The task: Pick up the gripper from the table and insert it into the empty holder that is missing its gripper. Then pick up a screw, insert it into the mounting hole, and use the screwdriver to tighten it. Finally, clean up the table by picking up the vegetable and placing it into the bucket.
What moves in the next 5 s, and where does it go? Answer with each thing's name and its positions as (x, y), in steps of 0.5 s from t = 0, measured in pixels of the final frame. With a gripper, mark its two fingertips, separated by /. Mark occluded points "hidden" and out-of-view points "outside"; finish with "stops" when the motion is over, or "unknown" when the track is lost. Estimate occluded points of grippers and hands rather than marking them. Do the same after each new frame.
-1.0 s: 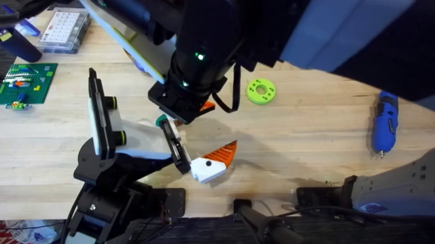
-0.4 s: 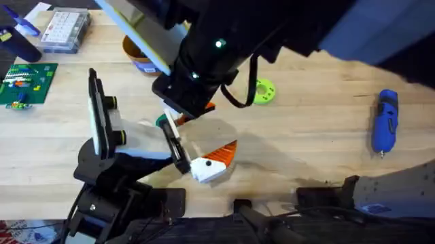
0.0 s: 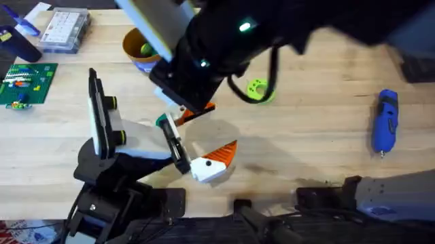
right gripper: (189, 94)/(199, 100) (192, 83)/(203, 89) (190, 90)/(200, 96) (190, 104)/(199, 110) (190, 107)/(199, 113) (191, 105)/(200, 110) (191, 106)/(200, 112) (191, 107)/(200, 113) (189, 107)/(198, 113) (189, 108)/(198, 114) (188, 111)/(197, 116)

